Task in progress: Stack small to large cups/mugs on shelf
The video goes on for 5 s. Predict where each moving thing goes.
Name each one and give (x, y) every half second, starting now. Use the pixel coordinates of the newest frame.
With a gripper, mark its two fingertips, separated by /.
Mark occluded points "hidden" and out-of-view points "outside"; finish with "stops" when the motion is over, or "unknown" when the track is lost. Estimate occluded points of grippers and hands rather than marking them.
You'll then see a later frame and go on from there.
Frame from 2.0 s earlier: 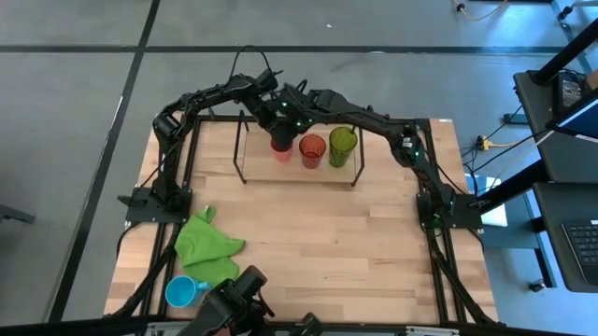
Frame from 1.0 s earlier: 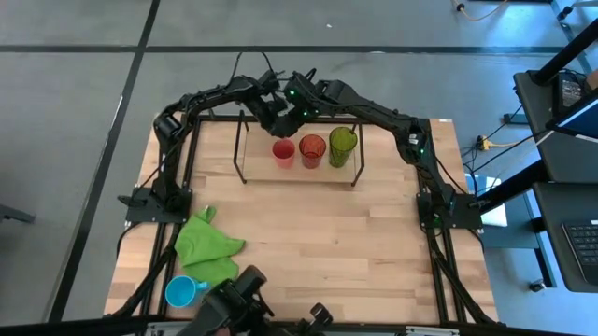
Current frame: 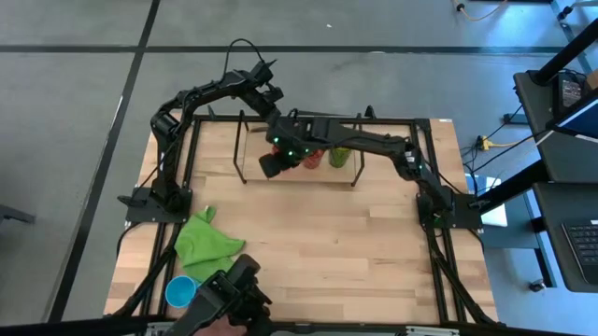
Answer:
robot's left gripper: (286, 126)/(286, 126) (285, 127)/(285, 127) (283, 128)/(283, 128) (277, 113)/(277, 113) (254, 107)/(254, 107) (187, 176)/(187, 176) (218, 199)/(218, 199) (191, 252)/(191, 252) (177, 278)/(177, 278) (182, 280)/(182, 280) (181, 273)/(183, 281)
robot's right gripper: (277, 168)/(278, 167) (279, 169)/(279, 169) (283, 162)/(283, 162) (272, 163)/(272, 163) (259, 140)/(260, 139) (278, 161)/(280, 148) (279, 159)/(282, 144) (278, 158)/(280, 142) (280, 159)/(282, 144) (281, 155)/(283, 139) (285, 154)/(288, 139)

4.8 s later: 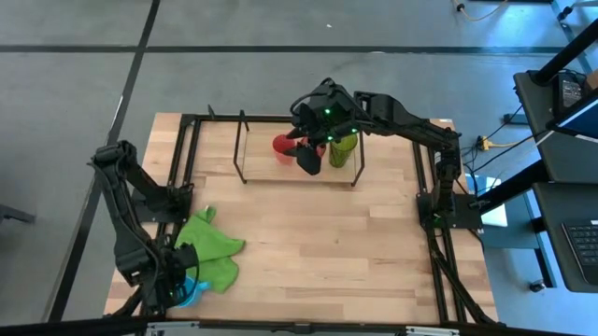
blue mug: (184, 292) (185, 292) (186, 292) (192, 282) (200, 241) (218, 205) (236, 169) (254, 133) (255, 140) (257, 141) (260, 139)
robot's left gripper: (180, 271)/(181, 276) (176, 274)/(177, 283) (179, 277)/(180, 285) (188, 270)/(188, 271) (193, 232)/(193, 232) (223, 175)/(223, 175) (245, 133)/(245, 133) (244, 131)/(245, 131) (249, 139)/(249, 139) (244, 136)/(244, 136) (249, 137)/(249, 137)
robot's right gripper: (283, 154)/(286, 139) (287, 154)/(290, 140) (287, 154)/(290, 140) (290, 149)/(294, 139) (312, 129)/(312, 128) (331, 120)/(332, 118) (330, 121)/(332, 119) (331, 121)/(332, 119) (331, 121)/(332, 119) (328, 119)/(329, 116) (312, 116)/(312, 116)

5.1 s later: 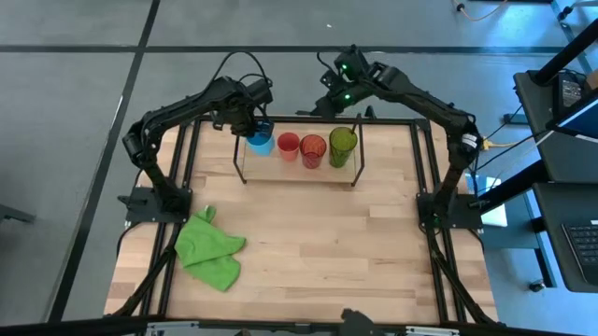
robot's left gripper: (249, 137)/(249, 137) (251, 141)/(251, 141) (247, 139)/(247, 139) (250, 139)/(250, 139) (248, 138)/(250, 138) (252, 142)/(254, 142) (250, 138)/(253, 138) (251, 141)/(254, 142) (249, 135)/(251, 135) (227, 108)/(229, 110) (244, 158)/(244, 160)
robot's right gripper: (310, 115)/(310, 115) (296, 117)/(296, 117) (283, 119)/(283, 119) (285, 117)/(285, 117) (286, 117)/(286, 117) (287, 116)/(287, 116) (289, 114)/(289, 114) (292, 110)/(292, 110) (292, 107)/(292, 107) (320, 76)/(319, 76) (392, 179)/(391, 178)

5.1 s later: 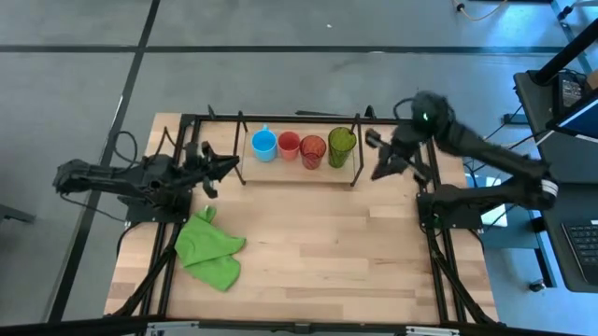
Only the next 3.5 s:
robot's left gripper: (239, 157)/(240, 159) (237, 179)/(236, 181) (241, 188)/(241, 190) stops
robot's right gripper: (375, 179)/(374, 178) (405, 196)/(405, 195) (417, 229)/(416, 229) stops

